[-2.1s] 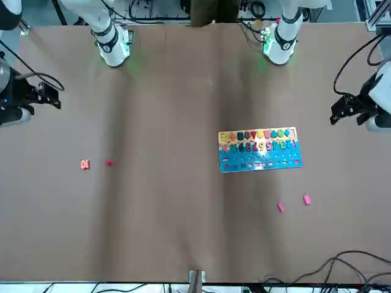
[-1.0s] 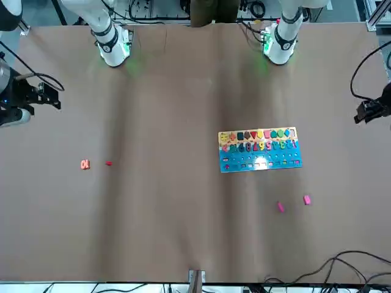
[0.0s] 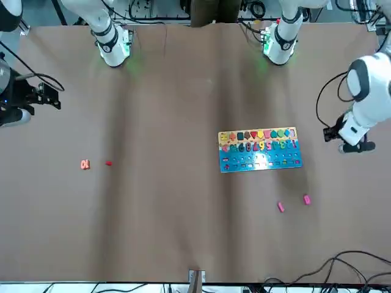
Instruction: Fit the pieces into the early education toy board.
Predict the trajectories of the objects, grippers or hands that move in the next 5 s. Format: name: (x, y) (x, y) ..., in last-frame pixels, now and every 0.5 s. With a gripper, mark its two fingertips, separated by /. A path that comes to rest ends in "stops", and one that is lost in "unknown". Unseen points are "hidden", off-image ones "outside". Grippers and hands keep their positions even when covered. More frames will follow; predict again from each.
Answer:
blue number and shape puzzle board: (260, 150) (260, 150) (260, 150) (260, 150) (259, 150) (256, 150) (249, 151) (240, 151) (230, 152) (227, 152) (225, 152)
right gripper: (326, 141)/(325, 136) (315, 150)/(313, 145) (307, 150)/(305, 146) (302, 148)/(300, 144) (299, 147)/(297, 143) (295, 147)/(293, 143) (288, 147)/(286, 143) (279, 147)/(277, 143) (269, 147)/(267, 143) (263, 148)/(261, 143) (259, 147)/(257, 143)

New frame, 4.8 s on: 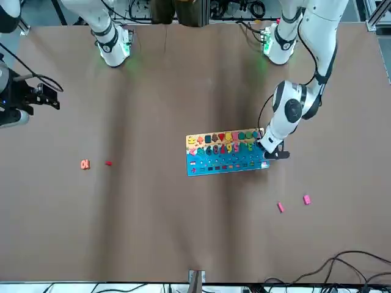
blue number and shape puzzle board: (227, 152) (222, 152) (211, 154) (201, 157) (192, 159) (187, 158) (181, 157) (178, 155) (173, 154) stops
left gripper: (59, 109)/(59, 103) (59, 109)/(59, 103) (58, 109)/(57, 104) (58, 110)/(57, 104) (58, 110)/(57, 104) (55, 110)/(55, 105) (54, 111)/(53, 106) (59, 125)/(59, 119) (73, 143)/(73, 137) (84, 143)/(84, 134) (92, 153)/(91, 144)
right gripper: (261, 148)/(260, 143) (255, 147)/(253, 143) (243, 150)/(241, 145) (233, 153)/(231, 149) (224, 156)/(222, 152) (217, 155)/(216, 150) (210, 152)/(209, 148) (206, 150)/(205, 146) (202, 148)/(200, 144) (202, 150)/(200, 143) (231, 162)/(228, 156)

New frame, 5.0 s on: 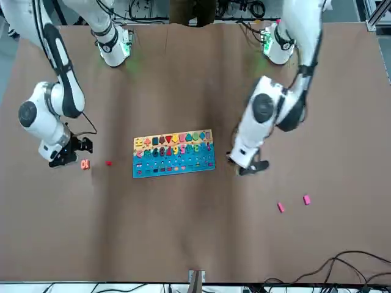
orange number 10 piece: (85, 164) (85, 164) (85, 165) (85, 165) (85, 165) (86, 165) (91, 163) (117, 155) (135, 152) (145, 151) (147, 151)
left gripper: (92, 153)/(91, 144) (86, 163)/(86, 155) (88, 167)/(89, 160) (88, 167)/(88, 162) (88, 167)/(88, 162) (89, 167)/(89, 162) (94, 166)/(95, 161) (120, 157)/(120, 152) (139, 153)/(139, 148) (148, 152)/(148, 147) (150, 153)/(151, 148)
right gripper: (231, 162)/(228, 156) (263, 181)/(260, 173) (291, 191)/(289, 183) (305, 200)/(303, 192) (308, 204)/(307, 196) stops

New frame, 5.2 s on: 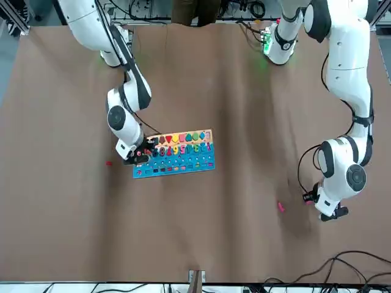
pink rectangular block: (309, 201) (313, 200) (292, 184) (266, 163) (239, 143) (232, 139) (224, 134) hidden hidden hidden hidden
right gripper: (307, 202)/(305, 197) (311, 202)/(309, 197) (290, 185)/(288, 180) (264, 165)/(261, 160) (238, 144)/(235, 140) (230, 140)/(227, 135) (223, 135)/(220, 131) (216, 131)/(214, 127) (210, 126)/(208, 122) (208, 125)/(206, 120) (207, 124)/(205, 120)

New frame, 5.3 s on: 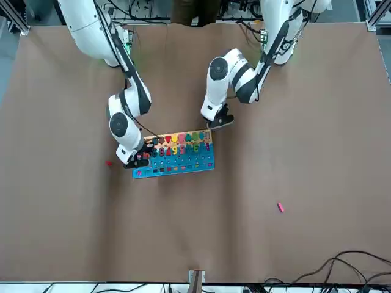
left gripper: (150, 155)/(150, 149) (137, 159)/(137, 152) (114, 166)/(115, 159) (106, 171)/(106, 164) (107, 171)/(108, 164) (109, 169)/(110, 163) (111, 168)/(112, 161) stops
right gripper: (206, 124)/(205, 120) (205, 127)/(204, 123) (204, 131)/(202, 127) (204, 134)/(202, 130) stops

